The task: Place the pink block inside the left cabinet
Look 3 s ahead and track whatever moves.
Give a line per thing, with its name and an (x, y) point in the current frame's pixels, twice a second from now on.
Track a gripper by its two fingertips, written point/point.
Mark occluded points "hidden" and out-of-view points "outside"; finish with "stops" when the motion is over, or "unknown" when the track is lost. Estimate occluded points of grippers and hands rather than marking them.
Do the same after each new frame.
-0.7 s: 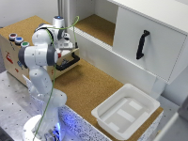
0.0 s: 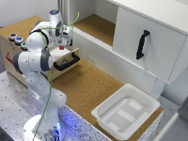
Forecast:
pink block: (62, 47) (71, 38) (78, 33) (84, 32) (90, 31) (92, 31) (94, 32)
gripper: (65, 43)/(61, 43) (74, 35)/(71, 33) (82, 27)/(79, 26) (93, 27)/(90, 25) (94, 27)/(91, 25) (94, 30)/(92, 28) (93, 29)/(87, 26)

